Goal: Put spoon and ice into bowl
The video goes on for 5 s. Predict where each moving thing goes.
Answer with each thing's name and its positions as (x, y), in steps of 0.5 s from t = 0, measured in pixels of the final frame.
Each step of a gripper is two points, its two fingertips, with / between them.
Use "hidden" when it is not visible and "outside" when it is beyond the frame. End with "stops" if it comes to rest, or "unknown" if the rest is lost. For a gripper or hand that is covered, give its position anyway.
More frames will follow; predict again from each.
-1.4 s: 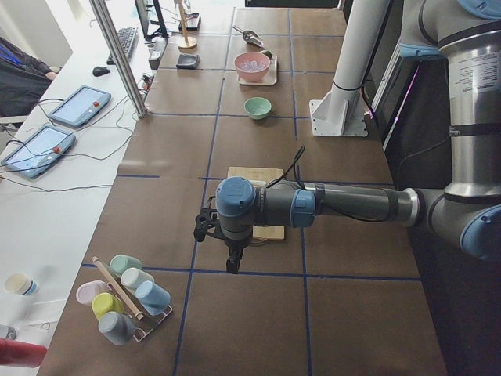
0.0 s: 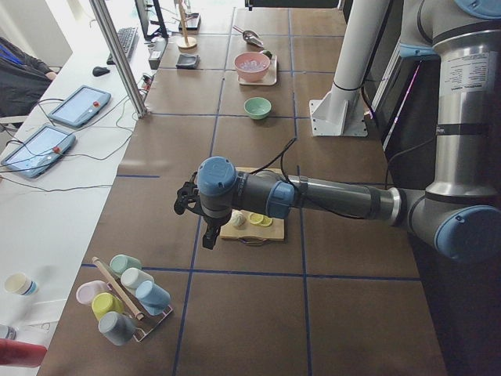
white spoon: hidden hidden (247, 182) (247, 182) (247, 182) (247, 182) (247, 182) (247, 182) (247, 182) (247, 173) (244, 151)
robot's left gripper: (213, 245)/(224, 219) (219, 226)/(227, 201) (224, 209)/(231, 187) (234, 190)/(240, 171) (243, 187)/(248, 171) (248, 189)/(252, 173) (250, 190)/(255, 174) (250, 189)/(254, 177) (251, 187)/(253, 180) (251, 180)/(252, 177) (244, 151)/(245, 148)

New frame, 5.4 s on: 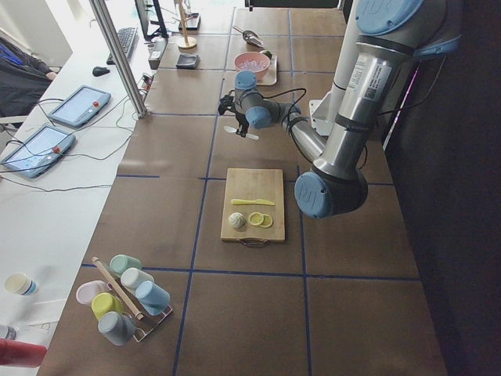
white spoon: (241, 133) (255, 110) (261, 107) stops
robot's left gripper: (249, 128)/(251, 125) (260, 113)/(261, 110) (262, 110)/(263, 107) (267, 110)/(269, 105) (260, 113)/(267, 100) (243, 126)/(251, 112) (231, 140)/(240, 126) (219, 174)/(226, 156) (220, 216)/(228, 192) (236, 245)/(241, 218) (242, 256)/(245, 228)
robot's right gripper: (254, 11)/(252, 5) (254, 11)/(252, 5) (254, 12)/(252, 5) (254, 12)/(252, 5) (253, 12)/(252, 5) (253, 12)/(251, 6) (252, 12)/(250, 6) (248, 15)/(247, 9) (246, 22)/(245, 15) (245, 28)/(245, 21) (247, 47)/(245, 39)

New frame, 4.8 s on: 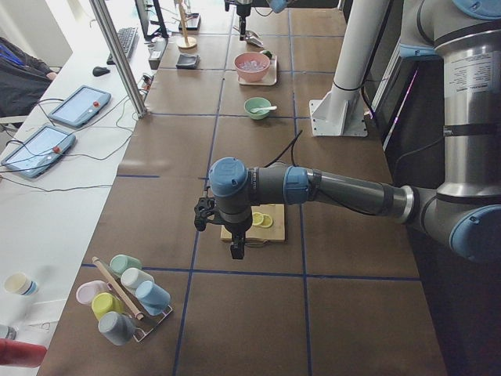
clear ice cube: (254, 64) (254, 64) (254, 64) (254, 64) (254, 64) (254, 64) (254, 64) (253, 65) (252, 69) (256, 80) (256, 93)
robot's left gripper: (241, 255)/(244, 227) (245, 258)/(247, 230) (249, 263)/(250, 234) stops
robot's right gripper: (244, 41)/(243, 33) (254, 58)/(250, 50) (258, 63)/(252, 55) (260, 64)/(253, 56) (258, 65)/(254, 59) (258, 65)/(254, 59) (257, 65)/(255, 62) (256, 64)/(254, 61) (255, 69)/(255, 67) (259, 84)/(260, 82) (260, 101)/(261, 99)

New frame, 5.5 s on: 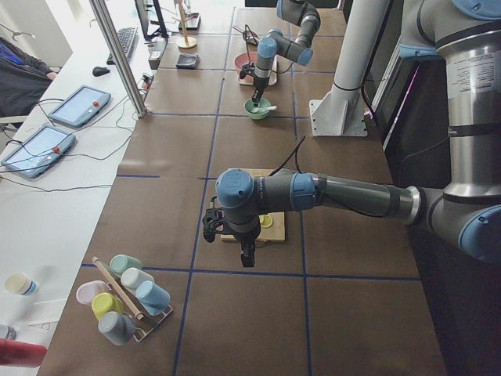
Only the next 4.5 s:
robot's right gripper: (258, 107)/(260, 104) (257, 110)/(259, 104) (252, 103)/(256, 93) (242, 77)/(244, 67) (237, 44)/(235, 35) (251, 17)/(247, 9) (266, 5)/outside stops

